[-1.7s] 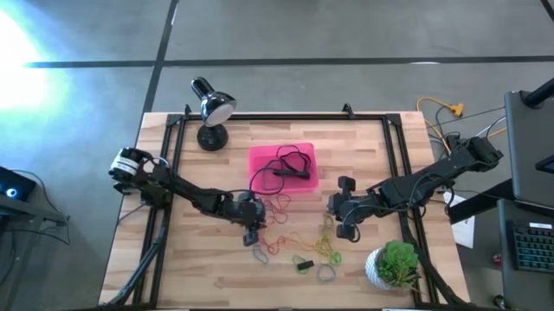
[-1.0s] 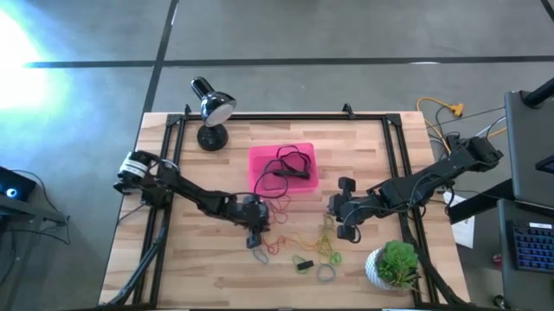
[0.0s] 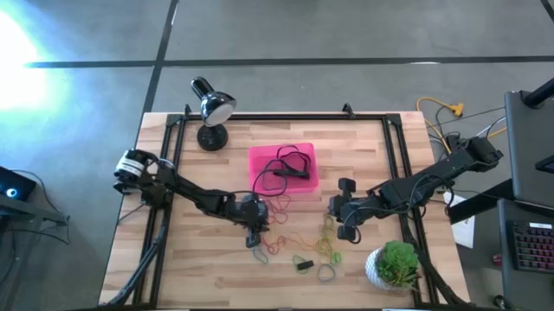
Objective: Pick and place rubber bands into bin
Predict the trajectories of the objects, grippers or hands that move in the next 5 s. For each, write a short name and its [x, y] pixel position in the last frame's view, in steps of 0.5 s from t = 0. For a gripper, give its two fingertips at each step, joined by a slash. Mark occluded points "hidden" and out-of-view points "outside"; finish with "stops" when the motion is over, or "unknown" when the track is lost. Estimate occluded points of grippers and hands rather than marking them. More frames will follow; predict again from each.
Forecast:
orange rubber band: [266, 221] [266, 221] hidden hidden [274, 216] [276, 196] [278, 176] [280, 168] stops
robot's left gripper: [269, 225]/[270, 229] [272, 224]/[272, 228] [273, 225]/[273, 229] [275, 226]/[275, 226] [278, 210]/[278, 210] [269, 156]/[269, 156] [274, 156]/[274, 156] [273, 156]/[274, 162] [258, 187]/[258, 194] [253, 215]/[252, 223] [247, 221]/[246, 229]
robot's right gripper: [328, 213]/[328, 209] [328, 213]/[328, 209] [328, 213]/[328, 209] [328, 213]/[328, 209] [328, 213]/[328, 210] [328, 211]/[328, 208] [327, 211]/[327, 208] [324, 210]/[324, 207] [323, 211]/[323, 208] [301, 226]/[301, 223] [278, 226]/[277, 223]

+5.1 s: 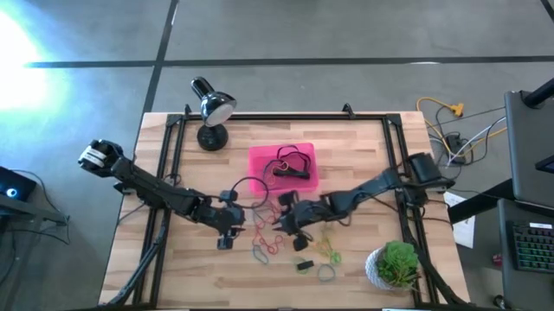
red rubber band: [259, 232] [259, 232] [259, 232] [259, 232] [259, 232] [260, 230] [264, 214] [273, 182] [277, 173] stops
robot's left gripper: [245, 221]/[245, 229] [242, 222]/[241, 230] [241, 222]/[240, 230] [242, 222]/[241, 230] [242, 222]/[241, 230] [241, 222]/[241, 230] [242, 222]/[241, 230] [242, 222]/[241, 230] [242, 222]/[242, 230] [250, 229]/[249, 238] [258, 241]/[255, 248]
robot's right gripper: [272, 228]/[271, 225] [265, 227]/[263, 221] [266, 224]/[264, 217] [267, 222]/[266, 217] [270, 221]/[270, 221] [268, 222]/[268, 222] [268, 208]/[268, 208] [278, 166]/[278, 166] [285, 158]/[285, 156] [289, 184]/[288, 176] [295, 212]/[293, 205]

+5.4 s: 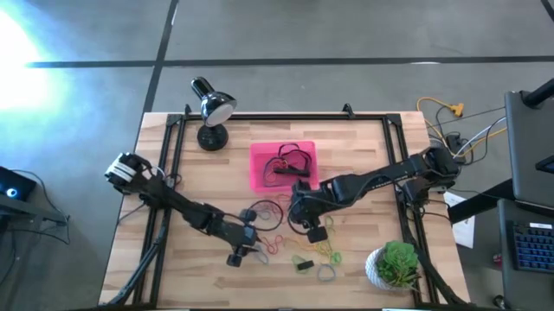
light blue rubber band: [261, 254] [261, 254] [264, 232] [267, 210] [269, 187] [270, 178] stops
robot's left gripper: [261, 243]/[259, 251] [259, 240]/[258, 245] [259, 244]/[259, 244] [268, 207]/[268, 207] [266, 163]/[266, 163] [264, 160]/[266, 164] [267, 164]/[268, 169] [268, 162]/[270, 168] stops
robot's right gripper: [298, 222]/[296, 217] [299, 226]/[297, 221] [301, 228]/[299, 225] [309, 228]/[308, 225] [313, 239]/[312, 235] [310, 246]/[310, 242] [309, 263]/[308, 259] [308, 268]/[307, 263] [309, 268]/[307, 259] [309, 268]/[307, 259] [310, 263]/[309, 262]

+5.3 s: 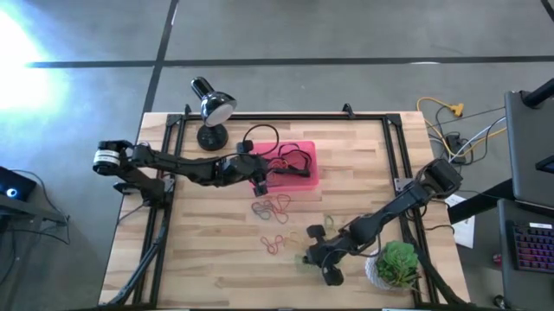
orange rubber band: [281, 165] [281, 165] [281, 165] [281, 165] [278, 171] [275, 176] [276, 176] [276, 176] [278, 173] [280, 168] [280, 168]
red rubber band: [277, 168] [277, 168] [277, 168] [277, 168] [274, 174] [273, 179] [274, 179] [274, 179] [275, 176] [276, 171] [276, 171]
light blue rubber band: [271, 179] [271, 179] [271, 179] [271, 179] [270, 185] [269, 191] [270, 191] [270, 191] [270, 187] [271, 181] [271, 181]
small black band: [309, 260] hidden hidden hidden hidden [295, 192] [295, 192] [295, 192] [296, 189] stops
robot's left gripper: [271, 160]/[273, 166] [266, 166]/[268, 171] [259, 172]/[261, 177] [260, 171]/[262, 177] [264, 190]/[265, 196] [263, 181]/[264, 186] [267, 179]/[267, 185] [256, 215]/[255, 222] [257, 203]/[257, 209] [258, 209]/[258, 215] [259, 215]/[259, 221]
robot's right gripper: [309, 262]/[309, 262] [298, 207]/[298, 207] [298, 166]/[298, 166] [297, 169]/[300, 162] [306, 197]/[307, 187] [308, 197]/[308, 188] [310, 196]/[311, 188] [311, 197]/[312, 189] [311, 212]/[311, 204] [312, 220]/[312, 213] [312, 221]/[312, 214]

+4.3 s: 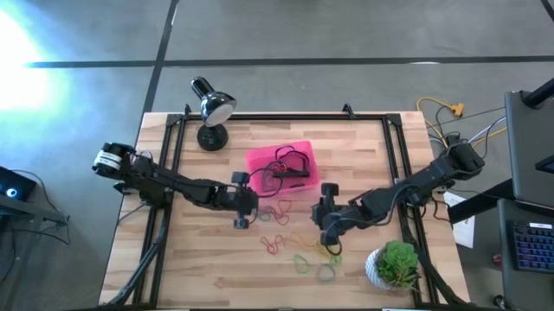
robot's left gripper: [258, 198]/[258, 204] [259, 213]/[258, 219] [258, 215]/[258, 220] [257, 215]/[257, 221] [255, 221]/[255, 222] [258, 220]/[258, 220] [268, 207]/[268, 207] [262, 216]/[262, 216] [260, 215]/[260, 215] [261, 212]/[261, 212] [263, 208]/[262, 213]

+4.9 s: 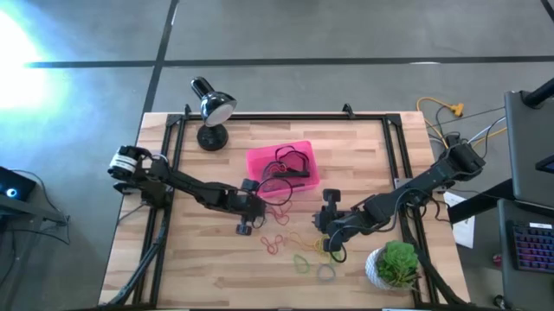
gray-blue rubber band: [261, 217] [261, 217] [261, 217] [261, 217] [261, 217] [262, 217] [264, 214] [268, 206] [272, 183] [274, 172] [273, 172]
robot's left gripper: [262, 209]/[262, 213] [264, 209]/[263, 213] [262, 216]/[261, 220] [263, 210]/[263, 214] [262, 213]/[262, 213] [264, 212]/[264, 212] [265, 212]/[265, 212] [269, 205]/[269, 205] [269, 167]/[269, 167] stops

